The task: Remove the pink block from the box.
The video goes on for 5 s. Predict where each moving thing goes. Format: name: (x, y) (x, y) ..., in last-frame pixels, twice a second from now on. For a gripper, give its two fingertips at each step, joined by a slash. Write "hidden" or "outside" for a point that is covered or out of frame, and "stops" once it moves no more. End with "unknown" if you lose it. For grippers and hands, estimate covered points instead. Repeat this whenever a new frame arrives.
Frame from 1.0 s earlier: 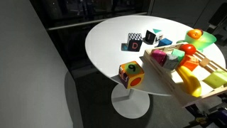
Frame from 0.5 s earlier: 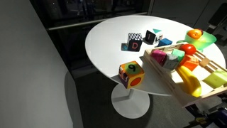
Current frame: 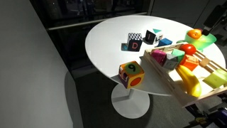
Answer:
pink block: (159, 57) (159, 57) (159, 57) (159, 57) (159, 57) (159, 57) (159, 57) (159, 56) (160, 53) (164, 42) (166, 32)
gripper: (222, 24)/(205, 34) (204, 32)/(190, 41) (182, 40)/(171, 47) (170, 45)/(160, 52) (166, 47)/(157, 55) (166, 49)/(157, 56) (166, 50)/(157, 58) (163, 53)/(157, 57) (165, 49)/(159, 54) (169, 38)/(163, 42) (172, 28)/(165, 31)

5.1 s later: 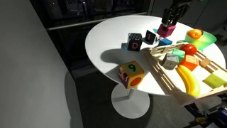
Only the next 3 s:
pink block: (166, 31) (155, 44) (153, 47) stops
gripper: (172, 27)/(165, 31) (175, 24)/(162, 30) (182, 29)/(168, 36) (193, 32)/(181, 40) (209, 24)/(199, 32) outside/(225, 17) outside

